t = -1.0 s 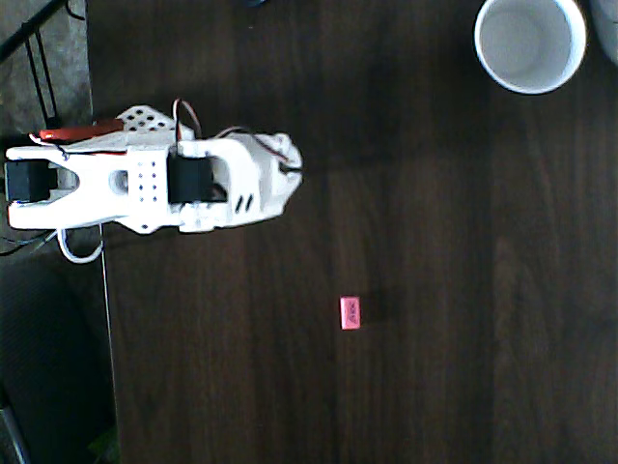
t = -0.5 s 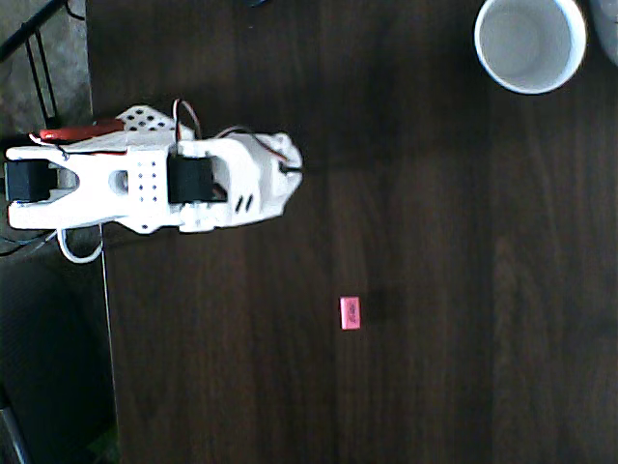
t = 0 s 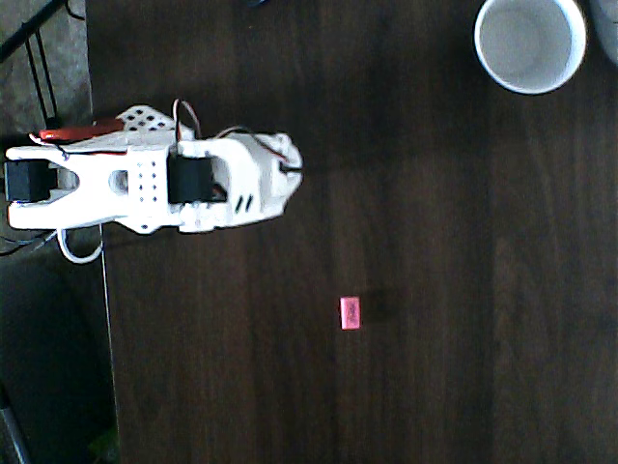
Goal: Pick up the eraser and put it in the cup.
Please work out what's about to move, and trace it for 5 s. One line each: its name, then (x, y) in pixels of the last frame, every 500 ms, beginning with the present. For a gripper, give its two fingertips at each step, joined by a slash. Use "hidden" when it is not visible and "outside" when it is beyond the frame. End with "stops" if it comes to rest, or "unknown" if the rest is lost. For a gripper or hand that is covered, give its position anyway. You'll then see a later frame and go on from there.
pink eraser: (350, 313) (350, 313) (350, 313) (350, 313) (350, 313) (350, 313) hidden hidden (344, 313) (381, 241) (446, 158)
white robot gripper: (301, 173)/(301, 167) (301, 173)/(301, 167) (301, 170)/(301, 158) (305, 193)/(307, 174) (314, 255)/(322, 228) (323, 317)/(338, 282) (339, 327)/(366, 298) (336, 326)/(369, 309) (334, 321)/(359, 312) (386, 251)/(395, 241) (461, 170)/(461, 155)

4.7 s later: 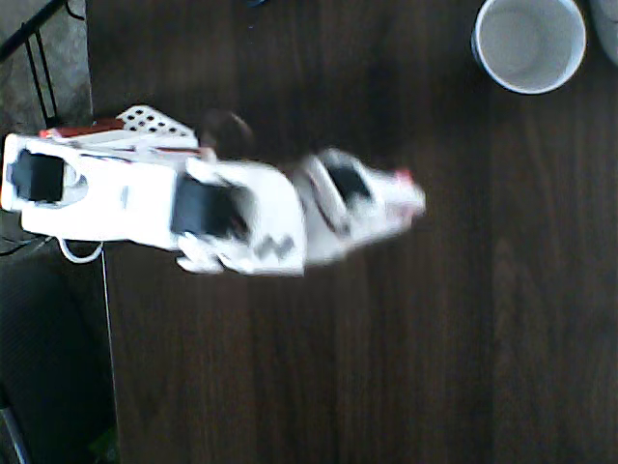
pink eraser: (407, 193) (472, 134) (538, 76) (538, 28) hidden hidden (498, 55) stops
white robot gripper: (422, 206)/(422, 193) (486, 146)/(487, 129) (551, 86)/(552, 64) (550, 39)/(547, 13) (553, 40)/(543, 8) (511, 62)/(511, 54) (371, 138)/(370, 128) (356, 146)/(355, 137) (340, 155)/(339, 146) (327, 162)/(326, 153) (321, 167)/(321, 153)

